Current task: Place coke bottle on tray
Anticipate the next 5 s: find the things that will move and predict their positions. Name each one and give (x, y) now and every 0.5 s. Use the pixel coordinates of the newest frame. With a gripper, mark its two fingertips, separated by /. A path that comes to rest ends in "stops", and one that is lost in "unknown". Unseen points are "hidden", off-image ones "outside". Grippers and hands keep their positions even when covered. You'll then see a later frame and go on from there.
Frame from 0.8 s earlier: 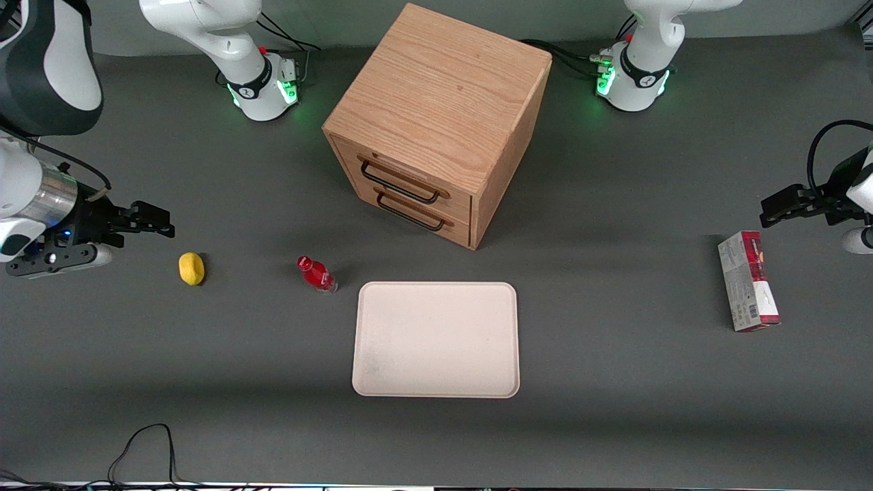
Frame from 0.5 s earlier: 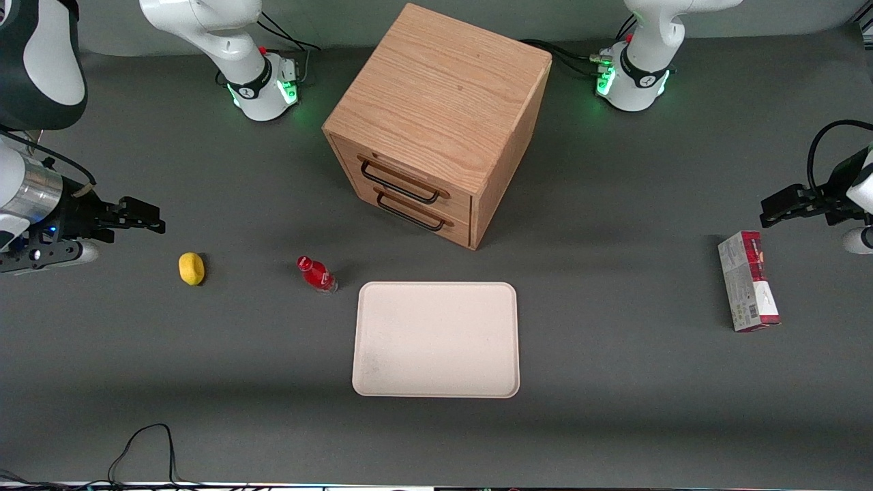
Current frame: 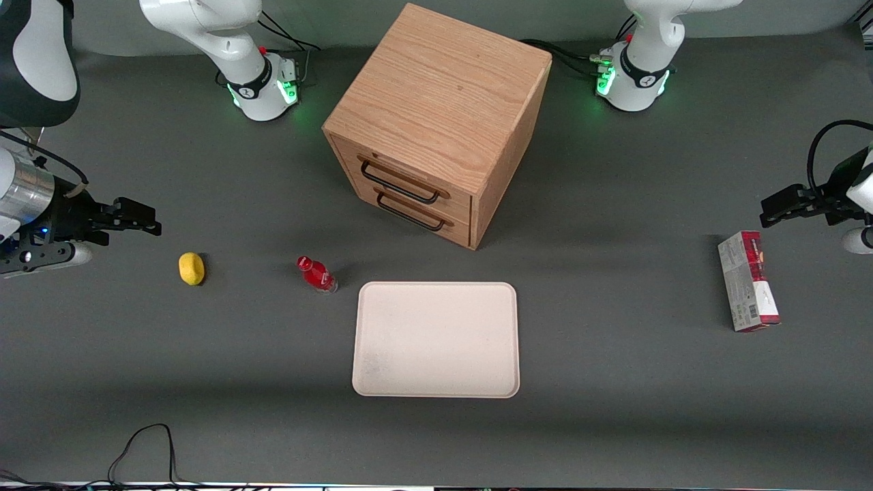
gripper: (111, 241)/(159, 232) (112, 237)/(160, 227) (112, 233)/(160, 223) (169, 245)/(220, 241) (239, 245)/(291, 244) (253, 259)/(301, 260) (282, 276)/(323, 277) (284, 266)/(324, 267) (284, 261)/(322, 261) (301, 261)/(314, 261) (299, 263)/(312, 263)

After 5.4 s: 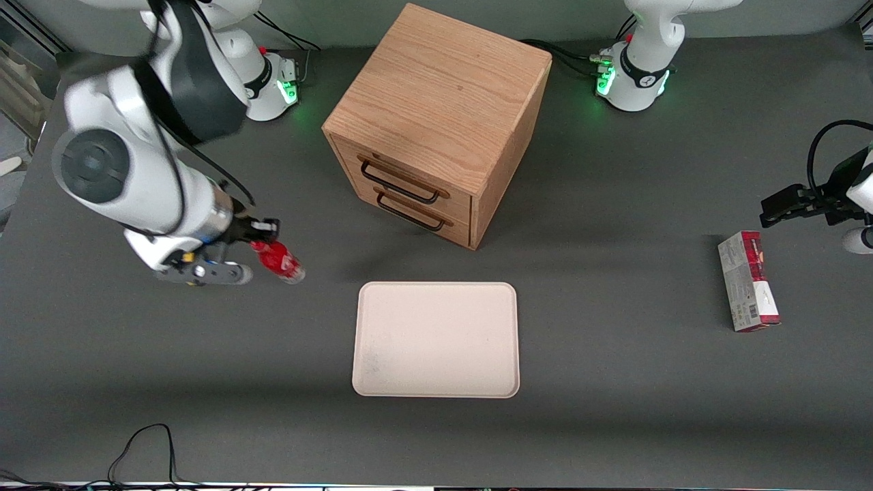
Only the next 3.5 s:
red coke bottle: (278, 261) (307, 299) (335, 338) (355, 356) (365, 357) stops
gripper: (258, 241)/(273, 241) (222, 227)/(239, 228) (300, 313)/(315, 316) (345, 336)/(358, 339) (350, 337)/(363, 340) (343, 336)/(370, 342) (335, 334)/(375, 343) (273, 313)/(318, 316)

